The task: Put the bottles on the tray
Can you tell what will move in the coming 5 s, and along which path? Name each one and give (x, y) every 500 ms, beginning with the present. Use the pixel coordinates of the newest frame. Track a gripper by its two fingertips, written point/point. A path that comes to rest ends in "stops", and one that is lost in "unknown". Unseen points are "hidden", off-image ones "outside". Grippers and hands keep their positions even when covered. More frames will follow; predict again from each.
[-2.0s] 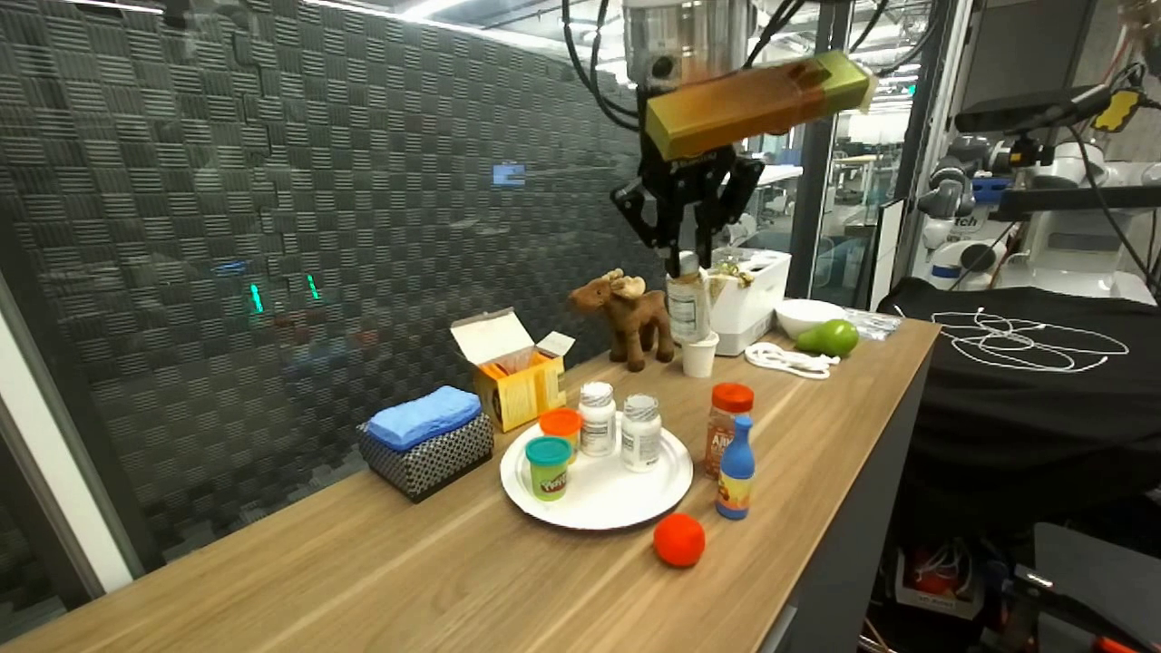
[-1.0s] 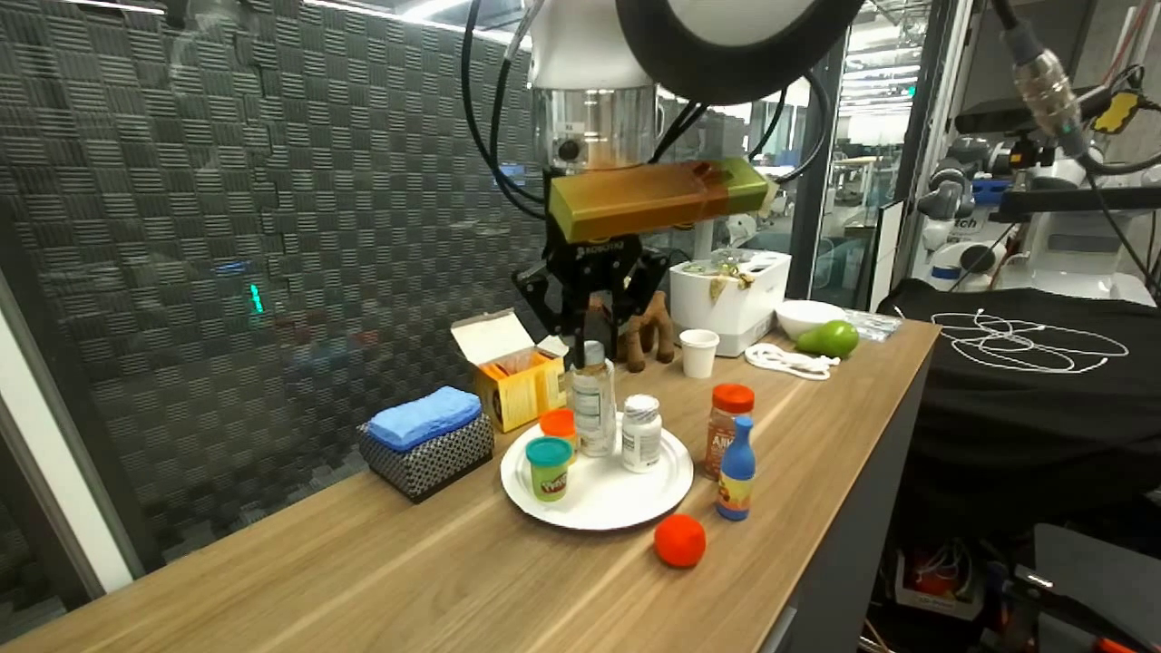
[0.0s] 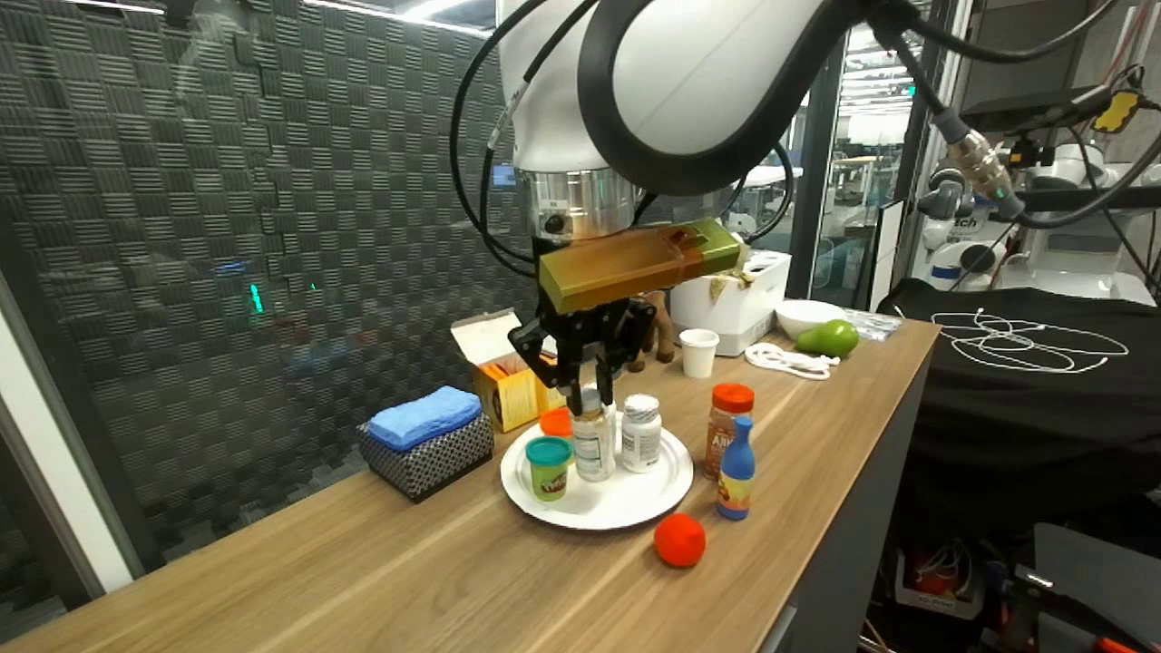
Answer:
spice jar with red lid: (727, 432) (727, 432) (727, 432) (727, 432) (727, 432) (727, 432) (727, 432) (727, 432) (727, 429) (727, 410) (707, 356)
gripper: (602, 400)/(577, 409) (601, 400)/(577, 407) (602, 407)/(579, 414) (605, 404)/(569, 414) (633, 341)/(558, 358) (723, 306)/(654, 329) (768, 357)/(708, 386) (771, 393)/(713, 419) (751, 398)/(719, 411) (747, 387)/(716, 401) (738, 314)/(704, 335)

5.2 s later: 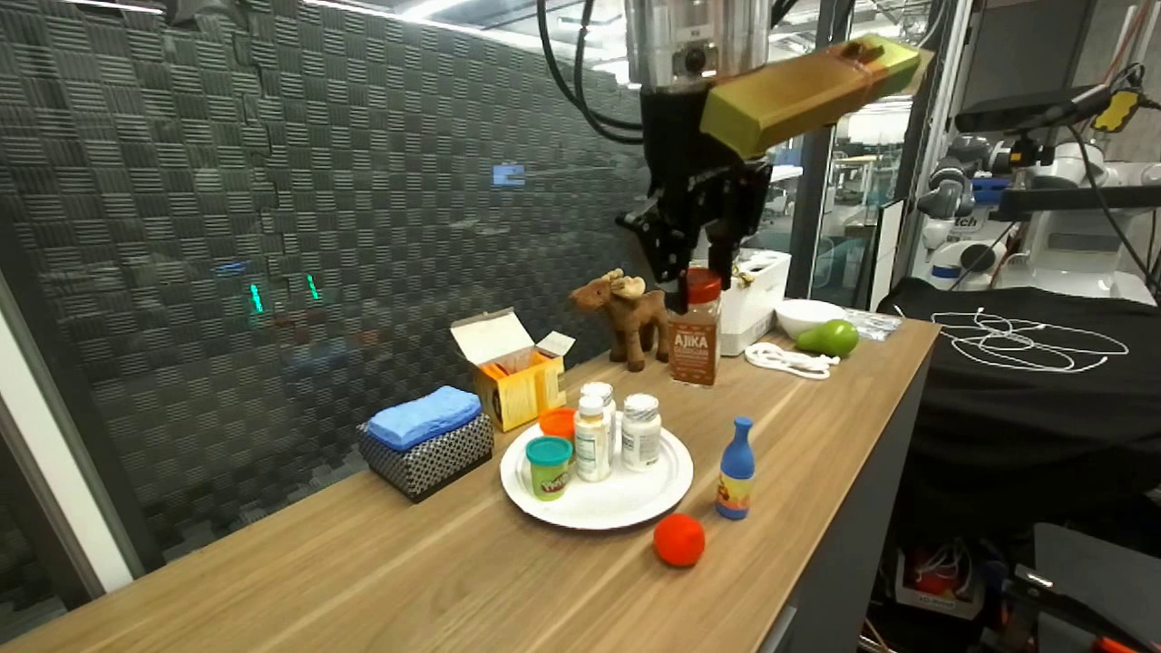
spice jar with red lid: (695, 328) (639, 391) (597, 437) (581, 454) stops
gripper: (716, 285)/(679, 307) (660, 328)/(620, 349) (609, 402)/(571, 424) (599, 405)/(562, 428) (596, 414)/(560, 435) (601, 419)/(566, 440) (603, 416)/(570, 437) (602, 422)/(569, 443) (604, 422)/(570, 443) (602, 426)/(569, 445) (597, 417)/(564, 436)

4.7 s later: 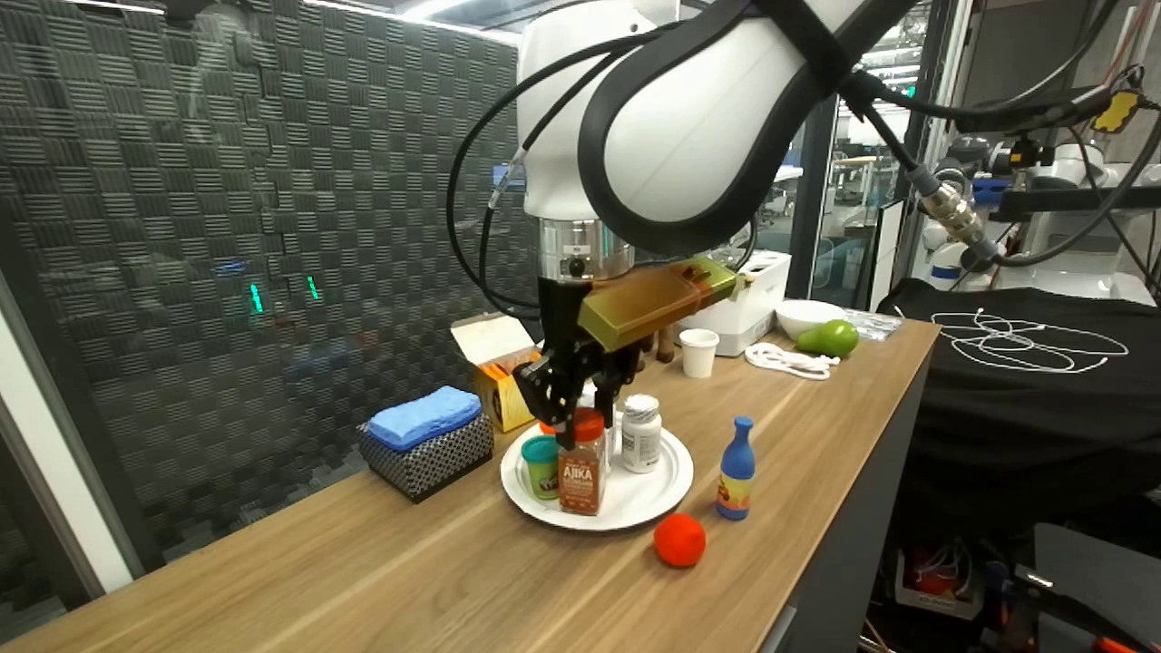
gripper: (601, 425)/(568, 444) (596, 418)/(563, 437) (597, 420)/(555, 443) (607, 393)/(541, 428) (679, 375)/(614, 406) (756, 375)/(689, 400) (781, 396)/(710, 418) (787, 410)/(713, 430) (778, 423)/(706, 442) (755, 436)/(725, 443) (749, 429)/(733, 433)

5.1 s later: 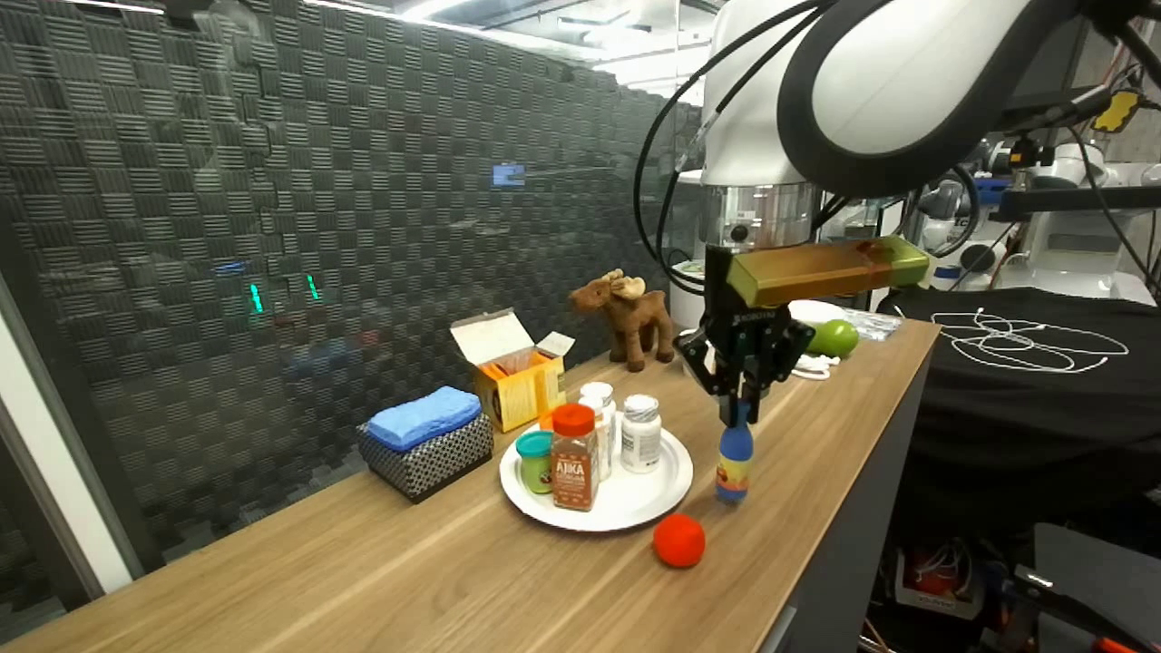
blue toy bottle: (735, 453) (695, 413) (666, 430) (657, 441) (649, 450) stops
gripper: (747, 420)/(730, 424) (705, 379)/(689, 383) (675, 397)/(659, 400) (662, 416)/(646, 420) (657, 420)/(642, 424) (655, 418)/(639, 422) (676, 412)/(621, 427) (678, 381)/(603, 397) (689, 327)/(604, 333) (759, 417)/(660, 439) (762, 509)/(671, 540)

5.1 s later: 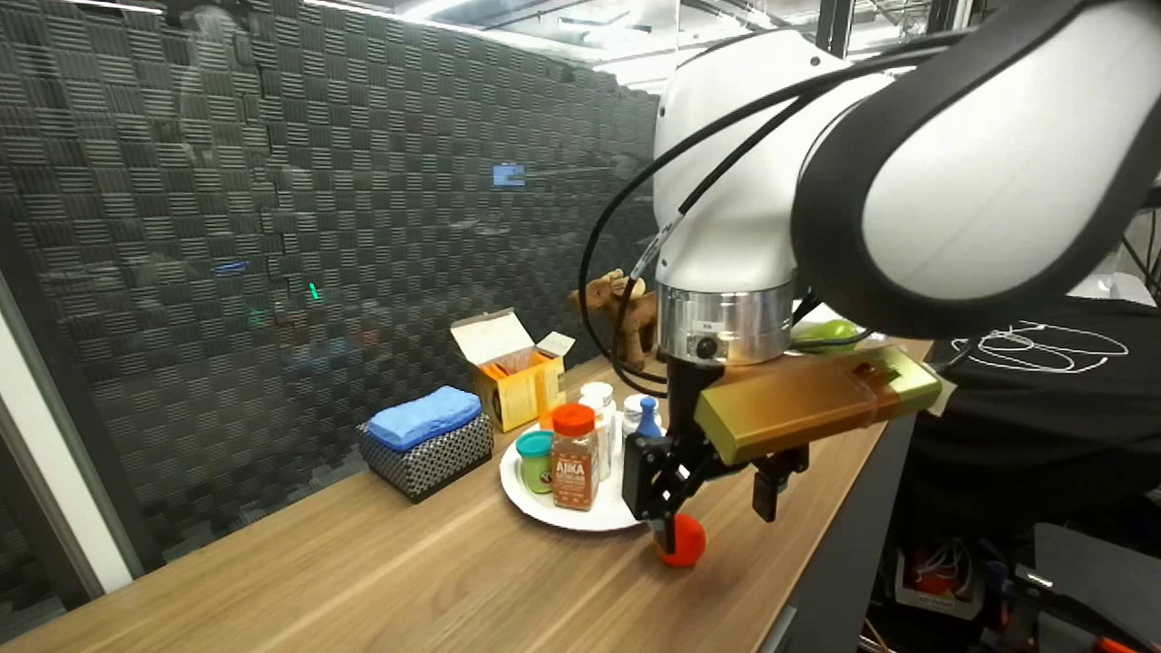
red plush strawberry: (678, 539) (678, 539) (678, 546) (681, 545) (685, 544) (667, 520) (647, 492) (636, 481) (625, 483) stops
gripper: (759, 515)/(669, 546) (731, 528)/(648, 556) (691, 528)/(644, 542) (728, 529)/(653, 553) (719, 546)/(665, 563) (699, 532)/(654, 544) (671, 495)/(626, 505) (663, 483)/(620, 492) (656, 489)/(603, 502) (660, 489)/(573, 510) (698, 507)/(600, 552)

